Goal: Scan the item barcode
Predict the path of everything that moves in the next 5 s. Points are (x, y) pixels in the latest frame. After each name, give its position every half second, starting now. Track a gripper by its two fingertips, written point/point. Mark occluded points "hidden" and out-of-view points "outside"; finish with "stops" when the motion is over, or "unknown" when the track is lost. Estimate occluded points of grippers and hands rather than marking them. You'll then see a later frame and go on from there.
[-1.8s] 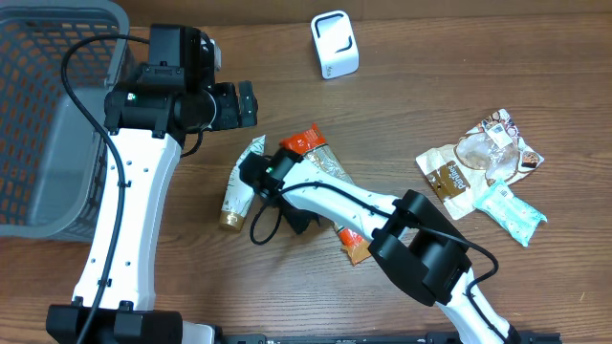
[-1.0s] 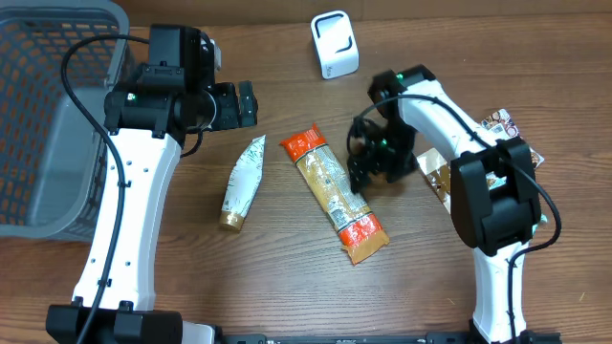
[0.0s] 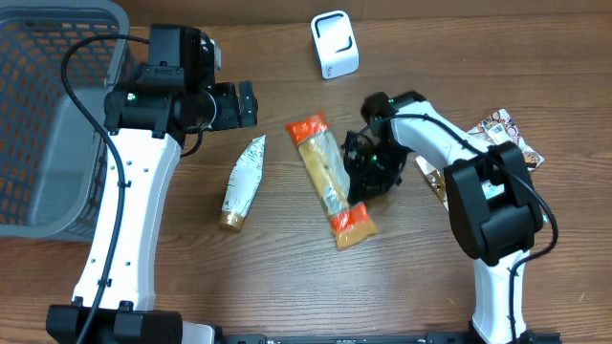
spaghetti packet with orange ends: (331, 181) (340, 163) (341, 160) (341, 160) (340, 160) (339, 158) (347, 135) (355, 103) (338, 62) hidden hidden
robot's right gripper: (355, 201)/(356, 201) (353, 186)/(362, 182) (344, 189)/(374, 176) (322, 180)/(353, 164) (333, 186)/(361, 168) (347, 176)/(350, 174) (346, 148)/(348, 147) (359, 109)/(359, 109) (337, 67)/(339, 66) (328, 30)/(331, 27) (339, 12)/(342, 9)

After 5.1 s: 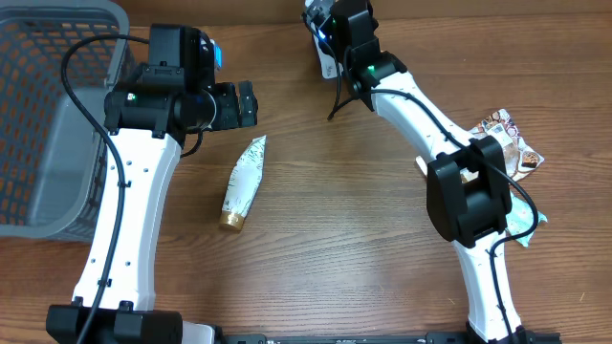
spaghetti packet with orange ends: hidden (330, 23) (323, 36) (388, 74) (453, 112) (489, 136) (493, 150) stops
white tube with gold cap: (244, 183) (244, 183) (244, 183) (244, 183) (244, 183) (244, 183) (244, 183) (244, 183) (244, 183) (245, 183) (266, 182)
robot's right gripper: (338, 13)/(341, 10) (337, 27)/(339, 23) (336, 53)/(339, 50) (416, 50)/(421, 50) (462, 115)/(466, 117) (484, 137)/(488, 139) (483, 149)/(514, 165) (392, 88)/(424, 100) (274, 131)/(311, 139) (242, 151)/(274, 153) (262, 163)/(266, 163)

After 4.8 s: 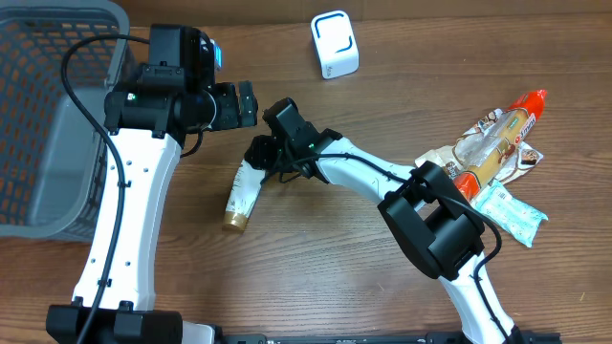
white tube with gold cap: (248, 183) (293, 179) (321, 181) (324, 186) (328, 185) (328, 185) (328, 185) (328, 185) (328, 185) (329, 185) (325, 181)
robot's right gripper: (250, 159)/(265, 160) (292, 158)/(292, 158) (317, 155)/(320, 154) (321, 151)/(336, 147) (326, 155)/(347, 151) (328, 159)/(354, 153) (330, 168)/(357, 161) (332, 182)/(359, 174) (329, 182)/(347, 179) (331, 182)/(341, 181) (330, 176)/(334, 176)

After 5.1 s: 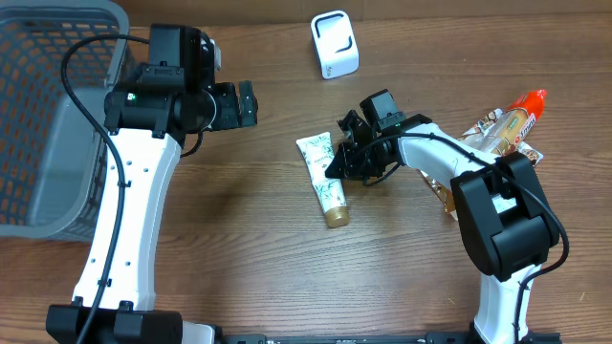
white tube with gold cap: (324, 180) (353, 174) (373, 167) (361, 176) (358, 176) (358, 176) (358, 176) (377, 150) (380, 142) (379, 139) (377, 136)
robot's right gripper: (330, 176)/(332, 176) (356, 168)/(358, 168) (370, 168)/(380, 164) (331, 199)/(345, 189) (333, 151)/(361, 140) (343, 156)/(370, 148) (336, 216)/(361, 209) (372, 176)/(398, 172) (370, 149)/(393, 146) (359, 110)/(376, 116) (334, 126)/(353, 132)

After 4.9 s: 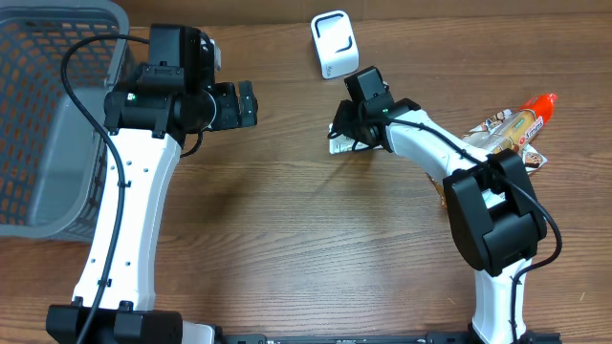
white tube with gold cap: (379, 136) (370, 138) (364, 140) (364, 140) (364, 140) (361, 137) (359, 133) (358, 128) (357, 123) (361, 43) (361, 35)
robot's right gripper: (336, 122)/(356, 129) (317, 188)/(340, 187) (348, 154)/(373, 154) (374, 130)/(400, 135) (362, 138)/(384, 141) (362, 140)/(365, 141) (353, 160)/(355, 161) (357, 139)/(358, 138) (355, 121)/(357, 121) (366, 45)/(368, 44) (365, 32)/(366, 31)

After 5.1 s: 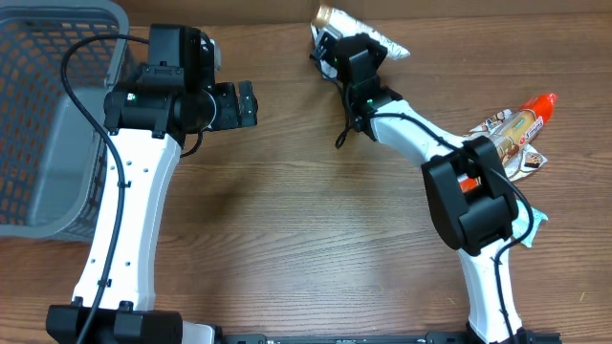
white tube with gold cap: (361, 33) (357, 38) (358, 37) (357, 45) (356, 53) (388, 112) (423, 159) (428, 167) (425, 166) stops
robot's right gripper: (365, 39)/(365, 38) (360, 42)/(360, 41) (360, 42)/(360, 41) (361, 48)/(362, 47) (360, 59)/(361, 58) (394, 122)/(395, 122) (434, 156)/(450, 162) (425, 134)/(473, 145) (456, 89)/(517, 103) (464, 106)/(526, 120) (509, 116)/(571, 128)

